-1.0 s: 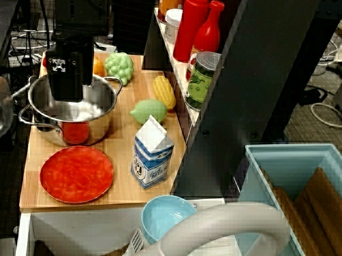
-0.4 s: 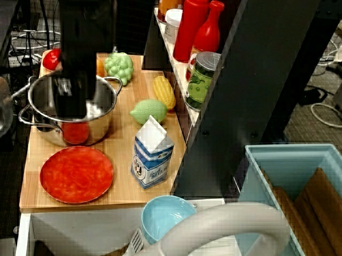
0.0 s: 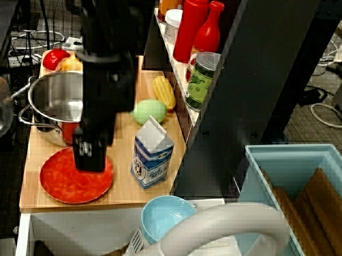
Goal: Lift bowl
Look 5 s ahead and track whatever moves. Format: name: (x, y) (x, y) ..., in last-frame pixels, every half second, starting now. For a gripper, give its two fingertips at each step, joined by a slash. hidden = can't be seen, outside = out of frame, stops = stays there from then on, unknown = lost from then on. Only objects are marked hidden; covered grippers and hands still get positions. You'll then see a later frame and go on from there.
light blue bowl: (169, 220) (169, 220) (169, 220) (169, 220) (169, 220) (169, 220) (169, 220) (168, 221) (165, 221) (148, 215) (137, 199)
black robot gripper: (90, 171)/(99, 145) (109, 205)/(116, 175) (138, 229)/(144, 197) (165, 243)/(168, 211) (164, 244)/(166, 212) (158, 243)/(160, 211) (158, 246)/(160, 214) (155, 254)/(159, 228) (153, 255)/(156, 240) (146, 246)/(147, 238) (135, 225)/(137, 216)

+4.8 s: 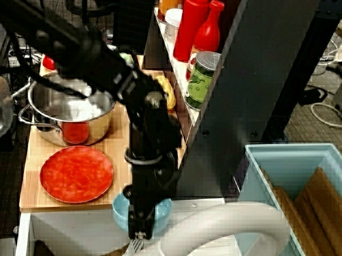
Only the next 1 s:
light blue bowl: (142, 212) (133, 181) (131, 151)
black robot gripper: (141, 238)/(142, 230) (130, 204)/(132, 196) (129, 170)/(130, 162)

